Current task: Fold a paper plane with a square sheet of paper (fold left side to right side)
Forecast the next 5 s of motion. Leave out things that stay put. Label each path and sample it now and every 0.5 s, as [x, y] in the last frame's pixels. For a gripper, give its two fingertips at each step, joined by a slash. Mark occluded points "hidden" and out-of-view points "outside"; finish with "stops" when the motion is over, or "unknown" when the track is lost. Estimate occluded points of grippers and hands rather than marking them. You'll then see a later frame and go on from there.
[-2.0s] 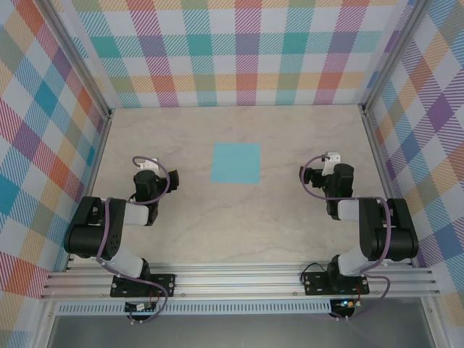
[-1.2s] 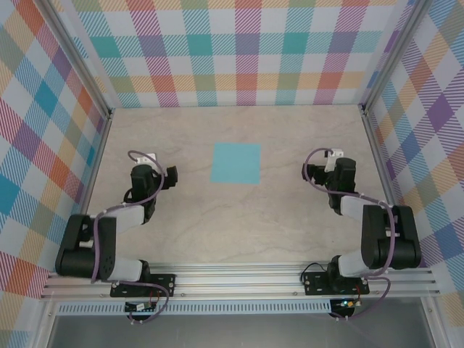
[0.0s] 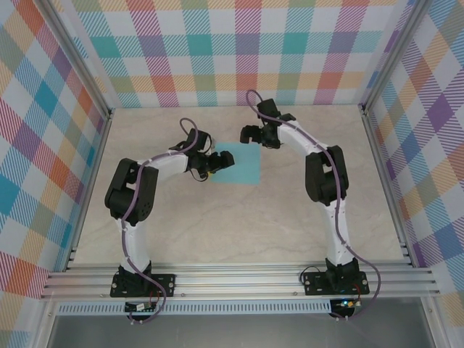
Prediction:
light blue paper sheet: [236, 163] [236, 162] [237, 163] [244, 163] [246, 161] [248, 160] [244, 175] [233, 195] [234, 194] [239, 194] [242, 194]
robot's left gripper: [216, 171]/[233, 164] [216, 172]/[233, 165] [215, 174]/[232, 167] [190, 160]/[206, 151] [208, 146]/[217, 141] [230, 151]/[231, 150] [221, 176]/[221, 176] [212, 191]/[212, 191] [215, 189]/[220, 186] [235, 188]/[242, 184] [239, 188]/[242, 186]
robot's right gripper: [244, 140]/[266, 143] [230, 151]/[251, 152] [235, 160]/[243, 161] [246, 152]/[249, 153] [252, 147]/[253, 147] [251, 148]/[252, 149] [268, 157]/[283, 164] [252, 183]/[259, 187] [248, 190]/[255, 194] [249, 189]/[256, 193] [249, 179]/[256, 183]

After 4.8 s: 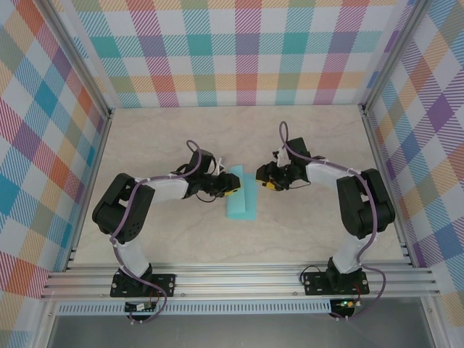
robot's right gripper: [255, 180]/[262, 185] [242, 185]/[247, 188] [248, 188]/[248, 188] [253, 194]/[253, 194] [259, 188]/[265, 191] [263, 189]/[270, 192] [263, 189]/[270, 192] [263, 191]/[269, 194] [262, 191]/[268, 195] [261, 192]/[266, 194] [264, 194]/[268, 197]

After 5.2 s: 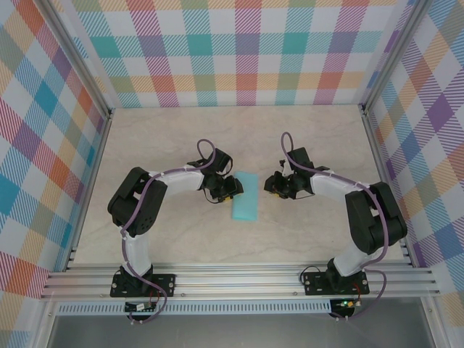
robot's left gripper: [233, 197]/[241, 194] [232, 197]/[241, 193] [233, 197]/[241, 193] [233, 197]/[241, 194] [233, 198]/[241, 194] [233, 198]/[241, 194] [233, 198]/[241, 194] [233, 198]/[241, 194] [232, 198]/[242, 194] [236, 188]/[243, 186] [239, 195]/[243, 194]
robot's right gripper: [265, 189]/[269, 192] [264, 191]/[268, 193] [261, 195]/[264, 196] [255, 194]/[257, 195] [256, 194]/[257, 194] [262, 185]/[264, 185] [259, 190]/[260, 190] [253, 195]/[255, 196] stops

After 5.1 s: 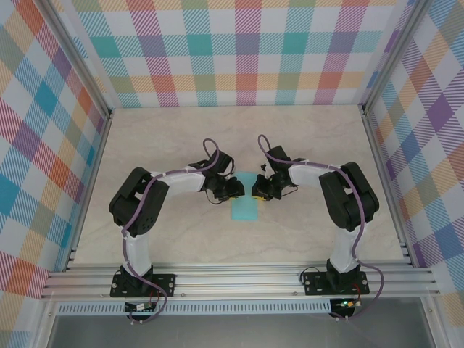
robot's left gripper: [237, 196]/[242, 194] [227, 197]/[232, 195] [241, 200]/[246, 198] [239, 207]/[244, 206] [237, 220]/[243, 219] [237, 219]/[242, 218] [240, 211]/[246, 210] [240, 217]/[245, 217] [242, 225]/[247, 226] [240, 215]/[246, 215] [242, 202]/[248, 201]

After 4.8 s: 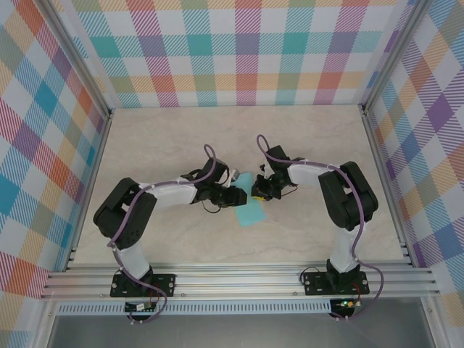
robot's left gripper: [241, 203]/[247, 202] [242, 203]/[247, 202] [241, 203]/[247, 202] [241, 203]/[247, 202] [241, 203]/[247, 202] [233, 193]/[239, 192] [229, 181]/[235, 179] [216, 169]/[225, 166] [222, 190]/[230, 186] [232, 190]/[239, 186] [235, 178]/[244, 176]
robot's right gripper: [253, 197]/[254, 198] [252, 197]/[254, 198] [251, 190]/[258, 192] [255, 208]/[258, 209] [257, 214]/[260, 215] [258, 214]/[260, 215] [258, 214]/[260, 215] [257, 211]/[262, 213] [257, 204]/[266, 207] [252, 213]/[260, 216] [251, 207]/[260, 210]

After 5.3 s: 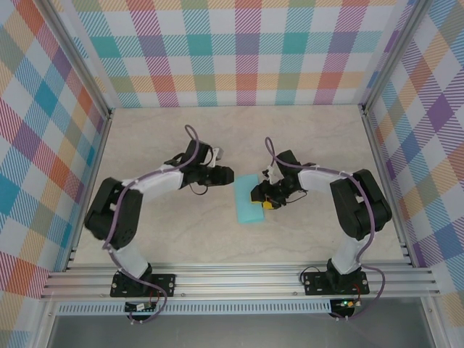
robot's left gripper: [224, 180]/[234, 179] [239, 206]/[249, 213] [254, 211]/[266, 222] [253, 211]/[261, 218] [256, 214]/[257, 216] [255, 215]/[255, 215] [246, 208]/[246, 208] [244, 203]/[244, 203] [240, 204]/[240, 204] stops
robot's right gripper: [251, 202]/[259, 206] [248, 190]/[255, 194] [248, 190]/[255, 195] [248, 191]/[255, 196] [248, 192]/[255, 197] [250, 188]/[260, 194] [263, 191]/[268, 194] [262, 211]/[263, 212] stops

